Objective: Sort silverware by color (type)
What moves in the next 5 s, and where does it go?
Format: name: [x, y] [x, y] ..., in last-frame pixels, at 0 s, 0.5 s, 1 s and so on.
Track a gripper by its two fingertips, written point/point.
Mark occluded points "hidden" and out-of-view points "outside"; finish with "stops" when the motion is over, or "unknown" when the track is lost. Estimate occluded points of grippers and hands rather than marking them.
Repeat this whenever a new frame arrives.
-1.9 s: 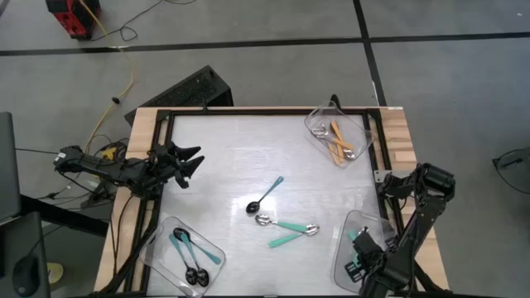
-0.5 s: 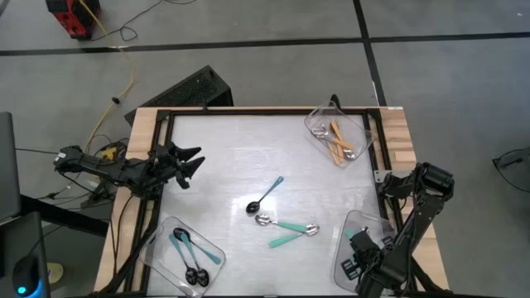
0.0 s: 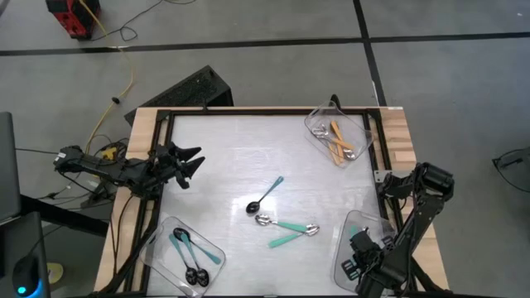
robot's right gripper: [360, 254]/[366, 250] [358, 255]/[368, 249] [359, 260]/[368, 253] [362, 260]/[370, 253] [341, 248]/[347, 238] [310, 224]/[313, 211] [303, 206]/[302, 193] [292, 196]/[292, 186] [278, 206]/[279, 197] [280, 216]/[281, 207] [279, 214]/[281, 201]

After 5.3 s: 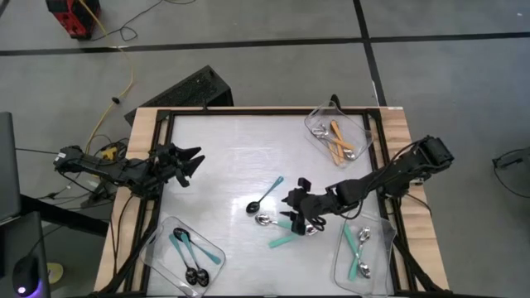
robot's left gripper: [201, 149]/[205, 156] [201, 149]/[205, 156] [201, 149]/[205, 156] [202, 150]/[205, 158] [204, 152]/[207, 160] [205, 154]/[207, 163] [206, 160]/[207, 171] [205, 166]/[206, 177] stops
robot's right gripper: [279, 214]/[281, 202] [281, 214]/[283, 202] [281, 214]/[284, 202] [279, 215]/[281, 203] [275, 213]/[277, 201] [282, 219]/[284, 207] [281, 221]/[283, 209] [281, 222]/[283, 210] [283, 229]/[285, 214] [278, 217]/[280, 200] [280, 218]/[283, 202]

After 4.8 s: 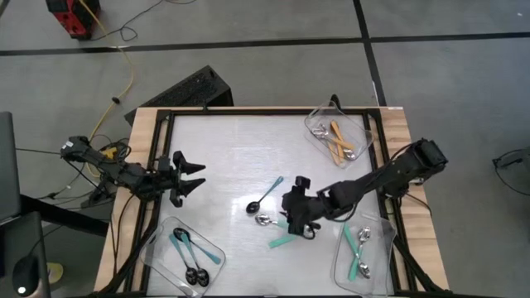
green-handled silver spoon: [281, 223] [281, 223] [281, 223] [280, 224] [280, 224] [277, 204] [296, 209] [334, 220] [355, 231] [365, 242] [366, 245]
robot's right gripper: [280, 213]/[283, 197] [280, 227]/[283, 211] [281, 231]/[284, 216] [282, 231]/[283, 223] [282, 226]/[283, 222] [278, 210]/[278, 205] [297, 210]/[296, 204] [336, 227]/[337, 222] [364, 234]/[368, 231] [368, 245]/[371, 243] [371, 249]/[375, 247]

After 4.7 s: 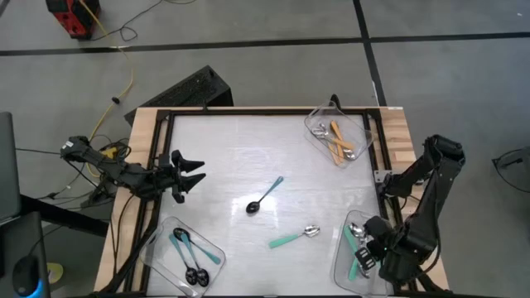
robot's right gripper: [369, 249]/[373, 246] [367, 248]/[371, 246] [362, 250]/[367, 248] [360, 253]/[365, 251] [359, 255]/[364, 252] [358, 257]/[366, 251] [357, 247]/[365, 240] [339, 234]/[344, 224] [309, 230]/[310, 219] [293, 234]/[290, 222] [296, 234]/[293, 220]

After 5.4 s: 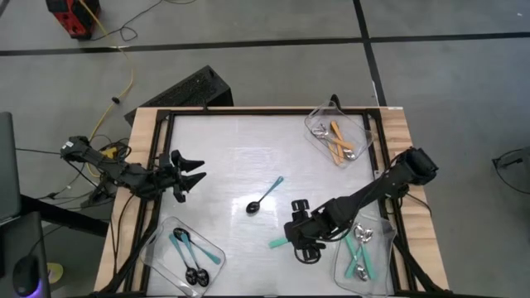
green-handled silver spoon: [294, 237] [294, 237] [294, 237] [294, 236] [294, 234] [294, 233] [296, 233] [297, 234] [300, 235] [311, 234] [327, 231]
robot's right gripper: [294, 241]/[291, 226] [296, 242]/[293, 227] [295, 245]/[292, 230] [298, 244]/[296, 231] [298, 236]/[298, 231] [297, 236]/[296, 232] [299, 235]/[298, 231] [299, 234]/[299, 230] [302, 235]/[301, 231] [315, 234]/[314, 229] [332, 232]/[333, 227]

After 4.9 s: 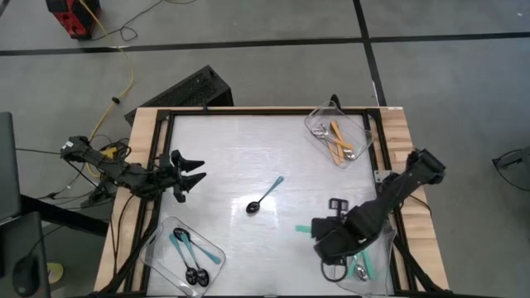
green-handled silver spoon: [323, 232] [342, 229] [349, 235] [357, 241] [364, 248] [364, 248] [360, 249] [357, 249] stops
robot's right gripper: [327, 234]/[327, 230] [347, 232]/[349, 228] [361, 242]/[364, 239] [371, 247]/[374, 245] [368, 251]/[372, 249] [367, 252]/[371, 250] [362, 253]/[365, 251] [360, 252]/[363, 250] [358, 252]/[361, 250] [358, 249]/[362, 247] [356, 250]/[364, 246]

